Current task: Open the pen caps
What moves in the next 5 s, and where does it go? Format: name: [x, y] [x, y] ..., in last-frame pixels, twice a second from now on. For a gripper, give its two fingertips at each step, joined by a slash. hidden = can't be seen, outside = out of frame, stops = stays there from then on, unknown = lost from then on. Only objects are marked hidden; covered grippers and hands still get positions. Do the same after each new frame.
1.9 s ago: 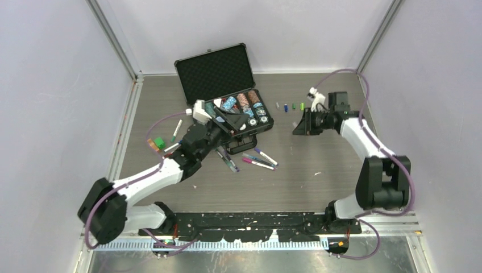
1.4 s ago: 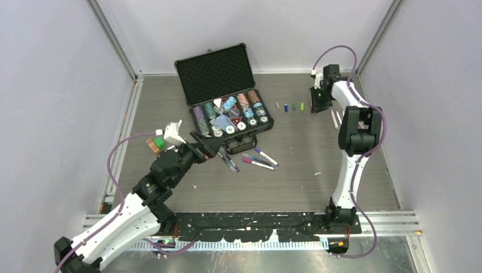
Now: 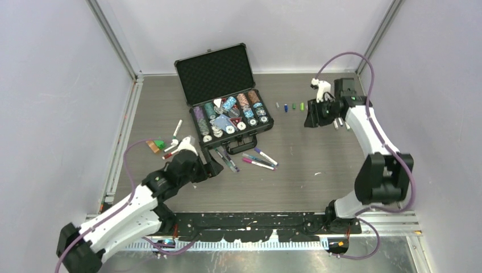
green pen: [226, 161] [226, 161] [224, 165] [221, 169] [223, 174] [249, 181] [266, 186] [268, 187] [265, 182] [263, 168] [264, 156]
clear pen cap: [232, 167] [232, 167] [228, 172] [225, 177] [225, 182] [245, 188] [259, 192] [261, 193] [257, 186] [255, 166] [256, 150]
robot's left gripper: [208, 171]/[221, 166] [218, 162]/[224, 160] [222, 161]/[226, 159] [222, 162]/[225, 161] [219, 170]/[221, 169] [254, 180]/[255, 180] [270, 182]/[271, 182] [270, 180]/[273, 180] [252, 165]/[258, 165] [245, 154]/[252, 156] [240, 147]/[246, 146]
robot's right gripper: [305, 126]/[311, 124] [295, 139]/[299, 137] [294, 140]/[299, 137] [294, 141]/[299, 138] [292, 145]/[295, 142] [281, 177]/[272, 159] [277, 183]/[269, 172] [274, 180]/[272, 179] [274, 183]/[273, 181] [264, 180]/[264, 178] [255, 167]/[256, 167]

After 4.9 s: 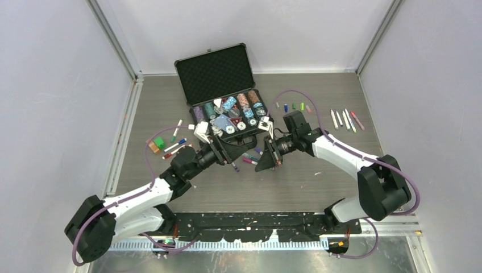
green pen: [265, 156] [252, 154] [251, 150] [280, 144] [311, 137] [323, 135] [322, 137] [324, 139] [327, 145] [329, 157] [324, 163]
clear pen cap: [258, 150] [244, 148] [243, 144] [261, 137] [280, 129] [285, 125] [279, 124] [277, 123] stops
robot's left gripper: [240, 147]/[247, 147] [240, 142]/[242, 141] [239, 138]/[240, 138] [214, 86]/[214, 86] [277, 119]/[278, 119] [277, 129]/[278, 129] [278, 121]/[280, 121] [276, 116]/[280, 117] [267, 113]/[273, 115] [238, 127]/[251, 130] [209, 148]/[228, 152]
robot's right gripper: [256, 169]/[256, 168] [253, 163]/[253, 162] [252, 161]/[252, 161] [265, 163]/[265, 163] [316, 140]/[318, 140] [321, 145]/[323, 145] [320, 147]/[321, 146] [319, 148]/[321, 148] [326, 154]/[328, 154] [329, 163]/[331, 163] [325, 166]/[330, 166]

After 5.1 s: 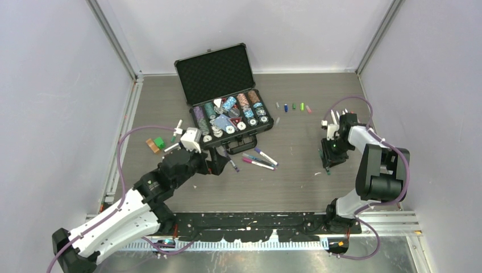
white marker with purple tip: [266, 156] [266, 156] [266, 156] [267, 155] [271, 154] [269, 149] [265, 156] [261, 158] [256, 155] [245, 148] [244, 143]
robot's left gripper: [208, 154]/[227, 158] [215, 163]/[231, 164] [219, 167]/[234, 164] [220, 165]/[234, 162] [220, 164]/[233, 161] [236, 162]/[246, 155] [250, 149]/[254, 145] [253, 147]/[255, 146] [247, 142]/[248, 142] [236, 139]/[237, 139] [214, 120]/[214, 119]
robot's right gripper: [325, 166]/[330, 166] [307, 149]/[315, 145] [270, 162]/[274, 158] [268, 157]/[271, 153] [272, 154]/[272, 153] [269, 152]/[270, 152] [262, 159]/[262, 159] [261, 159]/[261, 159] [258, 157]/[258, 156] [251, 152]/[251, 152] [259, 167]/[261, 164]

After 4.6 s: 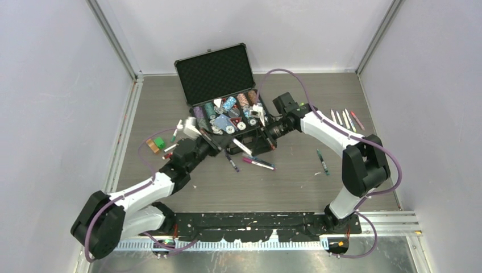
white marker with purple tip: [242, 146] [245, 142] [249, 141] [253, 146] [275, 164] [294, 163] [312, 161] [328, 159] stops
robot's left gripper: [230, 135]/[230, 135] [218, 120]/[219, 119] [241, 129]/[242, 129] [243, 130]/[243, 130] [217, 102]/[217, 102] [233, 130]/[234, 130] [231, 139]/[232, 139] [233, 140]/[233, 140] [255, 151]/[255, 151] [284, 128]/[285, 128] [284, 128]/[285, 128]
robot's right gripper: [253, 155]/[253, 155] [261, 161]/[264, 156] [253, 156]/[255, 149] [249, 151]/[250, 150] [271, 171]/[272, 170] [327, 156]/[329, 155] [328, 163]/[332, 162] [329, 160]/[337, 158] [292, 151]/[298, 146] [314, 132]/[323, 130] [319, 134]/[329, 134]

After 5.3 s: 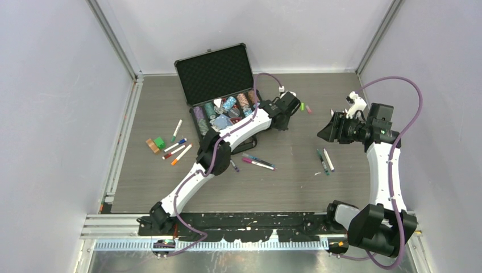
purple pen: [230, 161] [230, 161] [230, 161] [230, 161] [230, 161] [229, 161] [228, 162] [225, 164] [226, 164] [240, 154] [258, 138]
robot's left gripper: [280, 127]/[283, 128] [281, 124]/[286, 125] [267, 125]/[274, 128] [229, 156]/[239, 156] [229, 162]/[234, 161] [228, 162]/[233, 162] [227, 161]/[230, 161] [223, 165]/[223, 165] [222, 169]/[222, 169] [241, 156]/[241, 156] [260, 143]/[260, 143]
robot's right gripper: [319, 134]/[329, 135] [319, 134]/[330, 135] [316, 139]/[326, 138] [315, 141]/[323, 139] [314, 141]/[323, 139] [314, 142]/[323, 140] [314, 142]/[323, 140] [314, 142]/[322, 141] [303, 145]/[310, 142] [278, 155]/[281, 149] [264, 152]/[266, 149]

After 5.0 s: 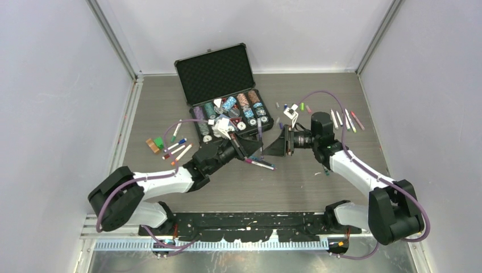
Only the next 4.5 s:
purple pen: [260, 137] [264, 136] [264, 137] [265, 140] [266, 142] [266, 144] [265, 145] [254, 139] [259, 160] [281, 153]
robot's left gripper: [261, 142]/[261, 142] [266, 139]/[266, 139] [257, 137]/[265, 136] [252, 131]/[262, 128] [258, 131]/[263, 129] [262, 133]/[265, 132] [264, 133]/[266, 133] [248, 124]/[250, 123] [208, 104]/[209, 103] [219, 131]/[220, 130]
robot's right gripper: [263, 152]/[265, 150] [261, 150]/[262, 149] [263, 152]/[264, 152] [267, 158]/[267, 157] [268, 161]/[268, 160] [269, 162]/[269, 162] [269, 161]/[269, 161] [259, 154]/[259, 153] [266, 174]/[266, 173] [286, 164]/[286, 163]

